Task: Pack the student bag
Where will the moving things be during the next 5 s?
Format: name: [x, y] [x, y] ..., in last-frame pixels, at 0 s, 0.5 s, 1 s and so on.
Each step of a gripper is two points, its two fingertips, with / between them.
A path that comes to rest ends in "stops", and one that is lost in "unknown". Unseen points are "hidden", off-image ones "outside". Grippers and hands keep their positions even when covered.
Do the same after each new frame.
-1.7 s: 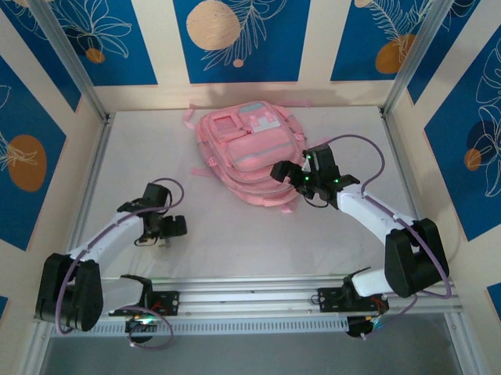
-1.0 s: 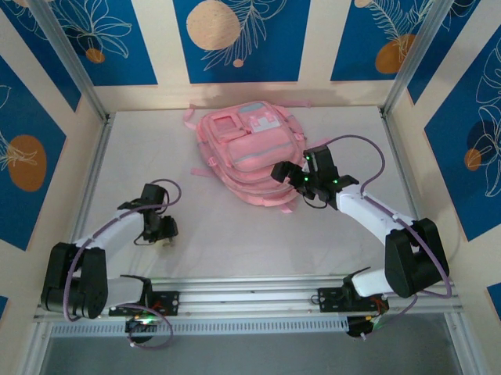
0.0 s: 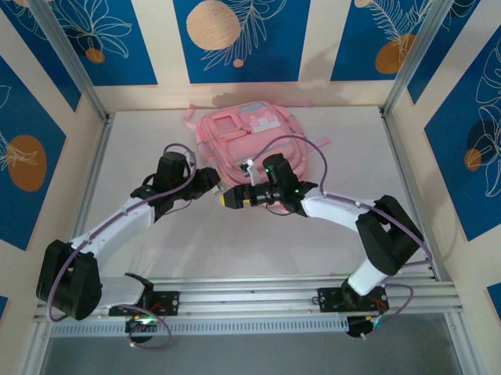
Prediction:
small clear stationery pack: [219, 188] [235, 180] [258, 171] [303, 160] [310, 163] [302, 166] [280, 164] [269, 156] hidden hidden hidden
robot's left gripper: [213, 183]/[220, 177] [220, 182]/[229, 174] [217, 158]/[241, 156] [249, 155]/[267, 167] [257, 160]/[268, 172] [265, 159]/[265, 159] [266, 155]/[266, 155] [268, 147]/[268, 147] [268, 142]/[268, 142] [269, 145]/[269, 145] [249, 140]/[261, 139]
robot's right gripper: [221, 200]/[234, 196] [224, 195]/[227, 194] [259, 185]/[261, 185] [300, 175]/[303, 176] [307, 178]/[310, 179] [298, 180]/[301, 181] [276, 172]/[278, 175] [260, 154]/[262, 157] [265, 154]/[271, 161] [261, 154]/[261, 154] [270, 179]/[275, 182]

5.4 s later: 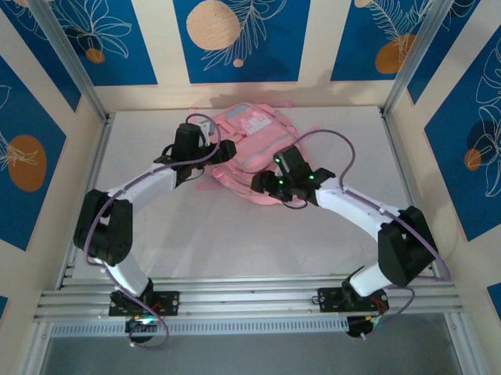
robot's left gripper: [221, 151]/[235, 148] [234, 159]/[235, 159] [242, 163]/[242, 163] [245, 162]/[245, 162] [246, 161]/[246, 161] [246, 160]/[246, 160] [243, 159]/[243, 159] [240, 160]/[240, 160] [233, 154]/[233, 154] [224, 161]/[233, 154] [231, 170]/[231, 170]
robot's right gripper: [254, 186]/[269, 191] [241, 177]/[257, 182] [247, 181]/[262, 186] [249, 179]/[267, 184] [247, 180]/[269, 182] [259, 178]/[269, 181] [262, 181]/[264, 181] [278, 184]/[279, 184] [290, 175]/[290, 175] [241, 187]/[242, 187] [238, 190]/[238, 190]

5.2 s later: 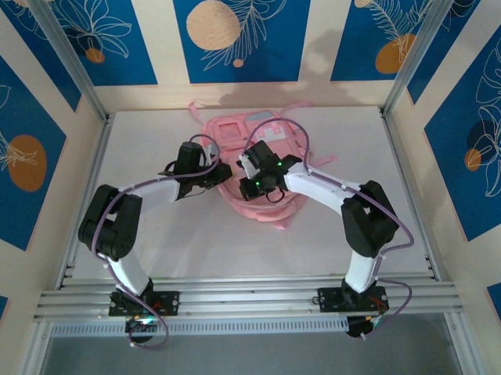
pink backpack: [255, 162] [252, 162] [249, 162] [245, 160] [242, 158] [242, 157] [241, 156] [240, 153] [233, 152] [230, 149] [230, 147]
robot's left gripper: [232, 172]/[232, 172] [229, 171]/[229, 171] [217, 162]/[217, 161] [201, 173]/[216, 164] [212, 199]/[224, 193] [217, 198]/[217, 198] [218, 196]/[218, 196] [212, 202]/[212, 202] [199, 193]/[216, 185] [196, 191]/[212, 183] [174, 183]/[195, 174]
robot's right gripper: [244, 193]/[245, 193] [288, 184]/[288, 183] [281, 179]/[281, 179] [256, 188]/[256, 188] [246, 189]/[246, 189] [265, 186]/[265, 186] [277, 165]/[277, 165] [281, 156]/[281, 155] [249, 171]/[249, 171] [247, 165]/[247, 165] [244, 169]/[253, 159]

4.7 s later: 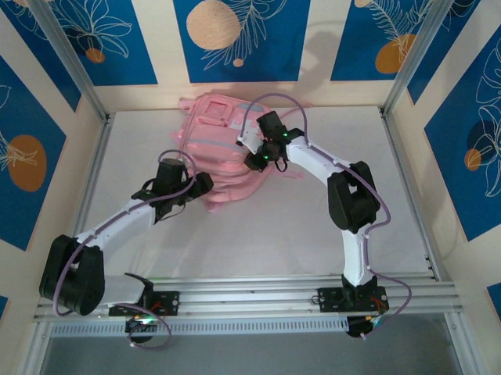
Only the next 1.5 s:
robot's left gripper: [193, 189]/[209, 181] [158, 181]/[183, 171] [136, 183]/[164, 179] [148, 186]/[175, 187]
robot's right gripper: [247, 163]/[249, 161] [252, 167]/[267, 155] [303, 178]/[328, 173] [321, 174]/[346, 174]

